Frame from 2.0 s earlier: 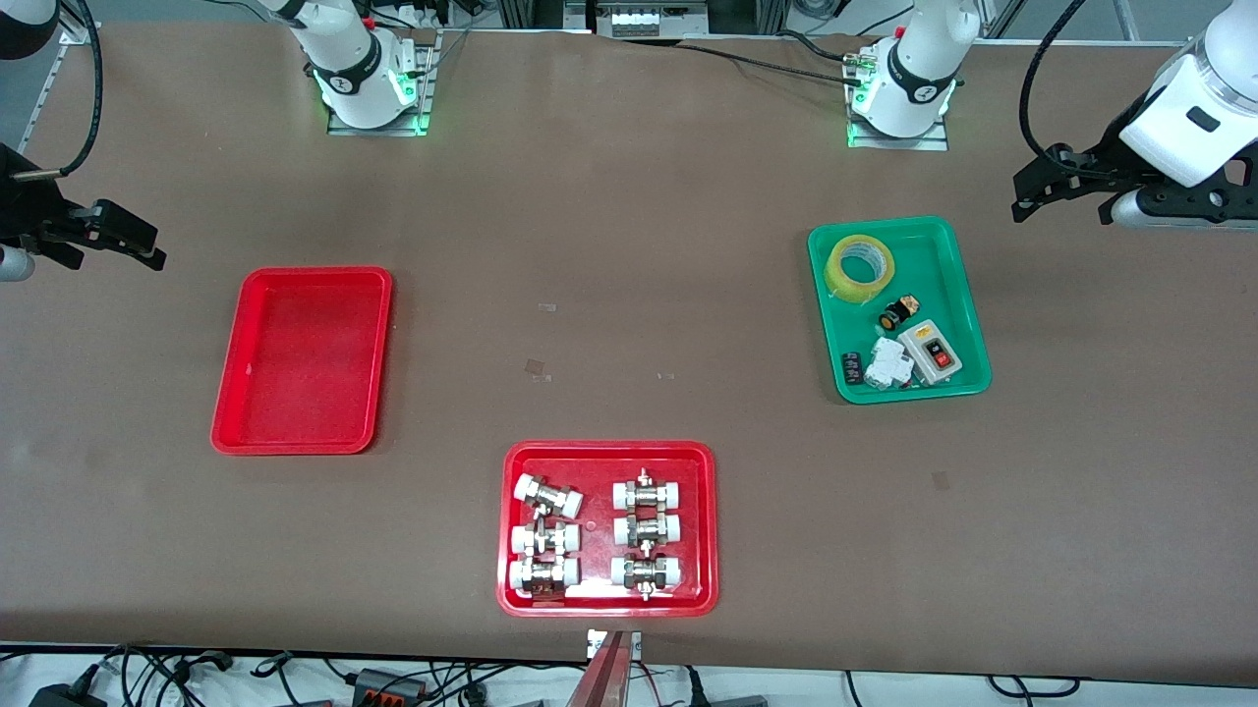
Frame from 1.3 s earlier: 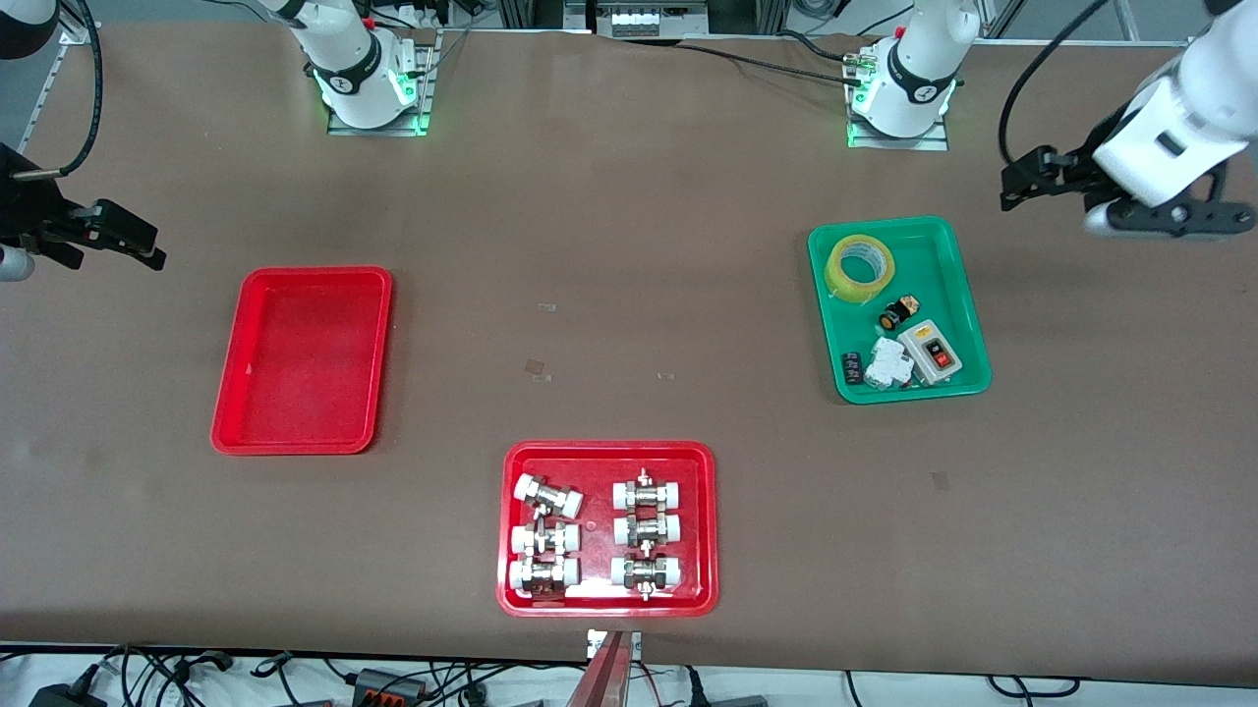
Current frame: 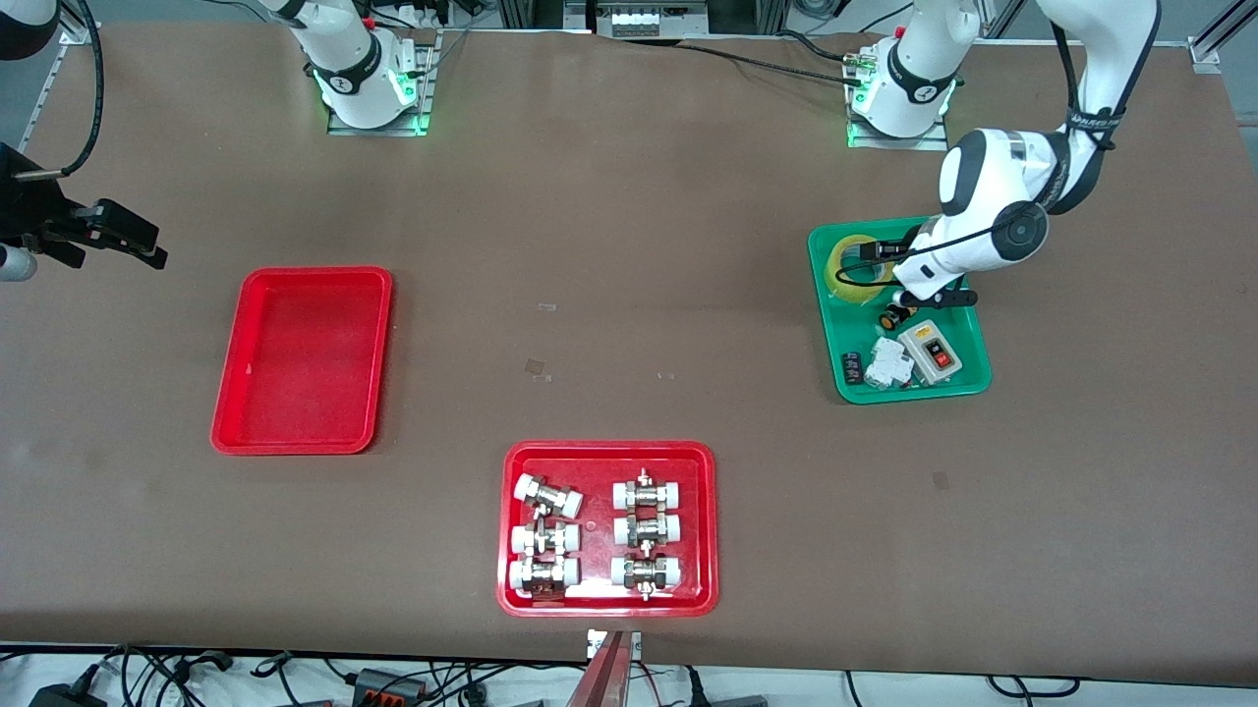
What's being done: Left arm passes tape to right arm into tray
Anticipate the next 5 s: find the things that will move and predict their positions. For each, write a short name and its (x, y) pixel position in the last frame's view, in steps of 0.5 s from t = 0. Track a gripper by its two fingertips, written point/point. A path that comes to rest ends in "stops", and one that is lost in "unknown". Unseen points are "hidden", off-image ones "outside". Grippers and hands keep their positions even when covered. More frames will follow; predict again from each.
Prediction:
yellow tape roll: (859, 267) (859, 264) (859, 261) (871, 266) (794, 217) (659, 181) (581, 185) (575, 196) stops
robot's left gripper: (866, 256)/(914, 255) (867, 259)/(900, 258) (877, 261)/(888, 261) (889, 268)/(901, 268) (824, 221)/(837, 224) (668, 155)/(681, 158) (601, 186)/(615, 185) stops
robot's right gripper: (83, 261)/(159, 262) (83, 261)/(159, 262) (84, 261)/(160, 262) (86, 263)/(161, 265) (105, 262)/(178, 263) (192, 288)/(257, 284) (307, 279)/(359, 264) (429, 245)/(472, 212) (490, 221)/(539, 192) (516, 219)/(566, 193) (524, 217)/(575, 191)

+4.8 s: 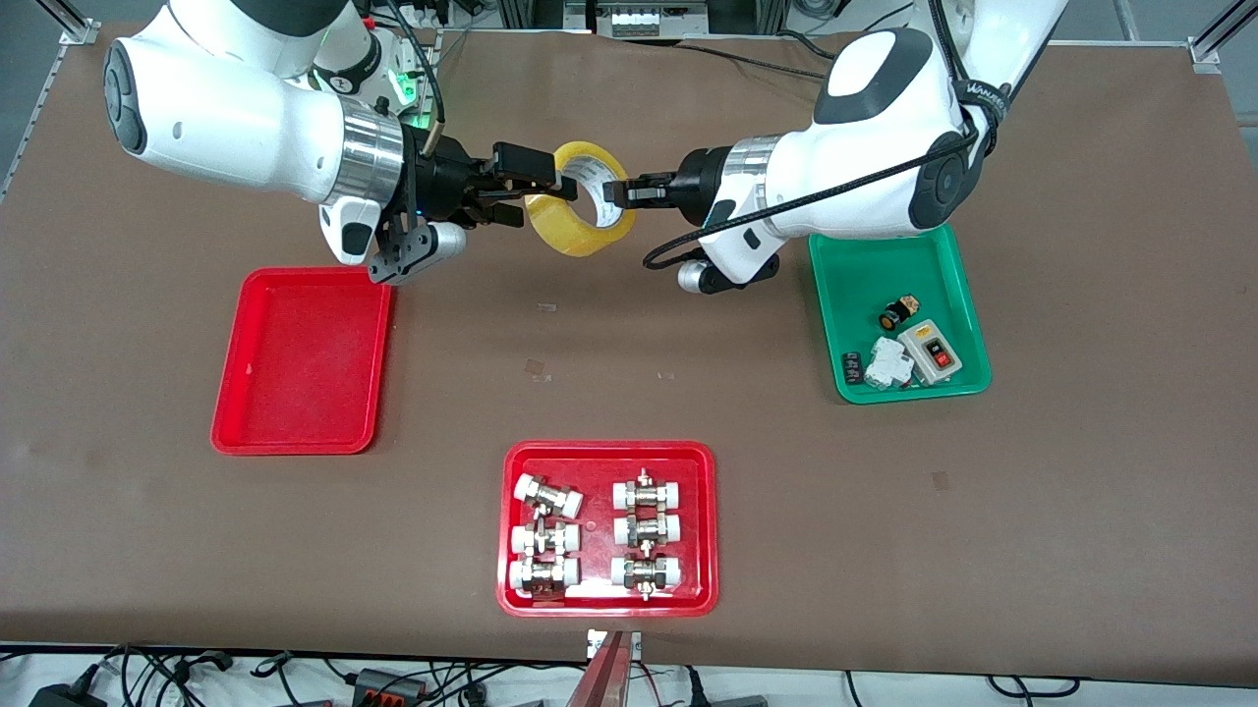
yellow tape roll: (580, 198) (580, 198) (580, 198) (580, 198) (579, 200) (572, 210) (483, 285) (360, 360) (313, 367) stops
robot's left gripper: (604, 193)/(617, 191) (604, 193)/(617, 191) (604, 193)/(617, 191) (604, 192)/(617, 191) (599, 191)/(630, 188) (626, 194)/(683, 188) (800, 198)/(863, 207) (952, 227)/(1022, 251) (1011, 234)/(1084, 264) (1030, 246)/(1107, 272) (1046, 253)/(1126, 274)
robot's right gripper: (524, 218)/(574, 192) (525, 215)/(575, 190) (536, 213)/(574, 193) (544, 208)/(572, 193) (543, 208)/(572, 193) (540, 212)/(569, 198) (464, 293)/(488, 290) (324, 362)/(337, 366) (275, 371)/(282, 370) (289, 367)/(294, 364) (286, 364)/(296, 359)

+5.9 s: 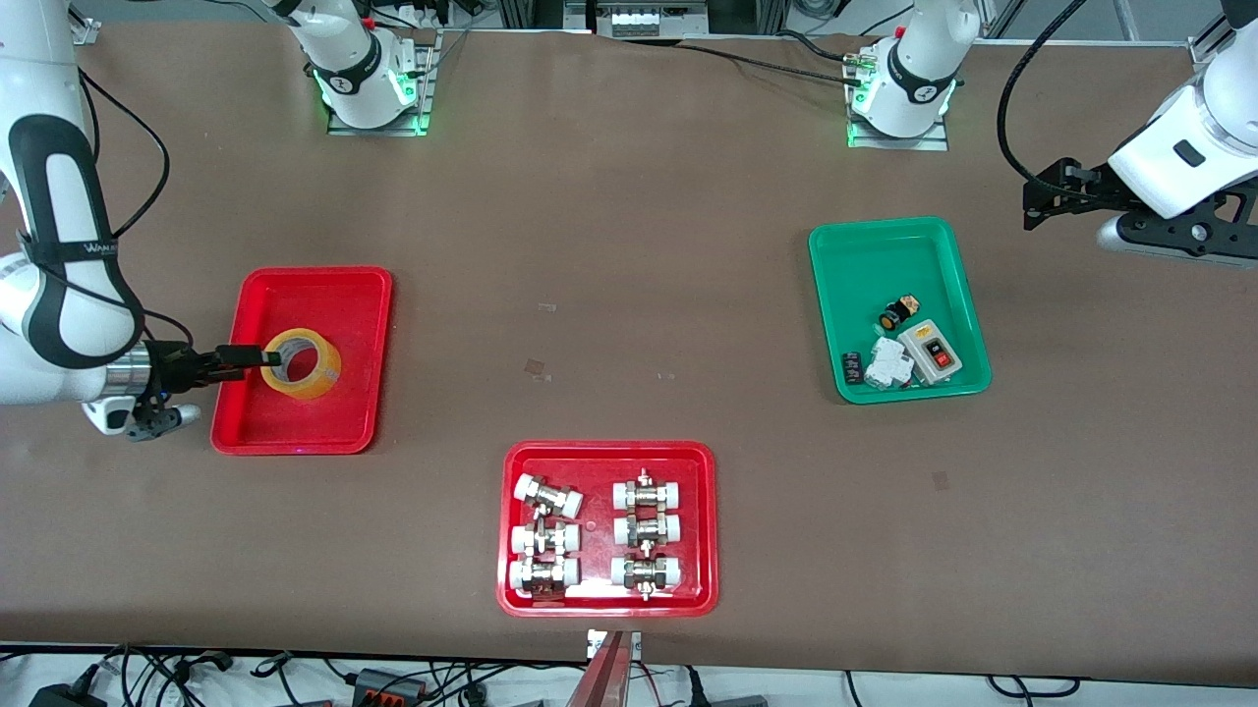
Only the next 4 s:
robot's left gripper: (1028, 223)/(1112, 234) (1026, 228)/(1109, 238) (1025, 252)/(1106, 261) stops
robot's right gripper: (242, 373)/(276, 360) (158, 350)/(218, 347) (96, 345)/(172, 342) (52, 362)/(135, 362) (41, 341)/(125, 341) (82, 297)/(158, 299) (74, 272)/(152, 274) (80, 276)/(157, 277) (85, 278)/(162, 278)

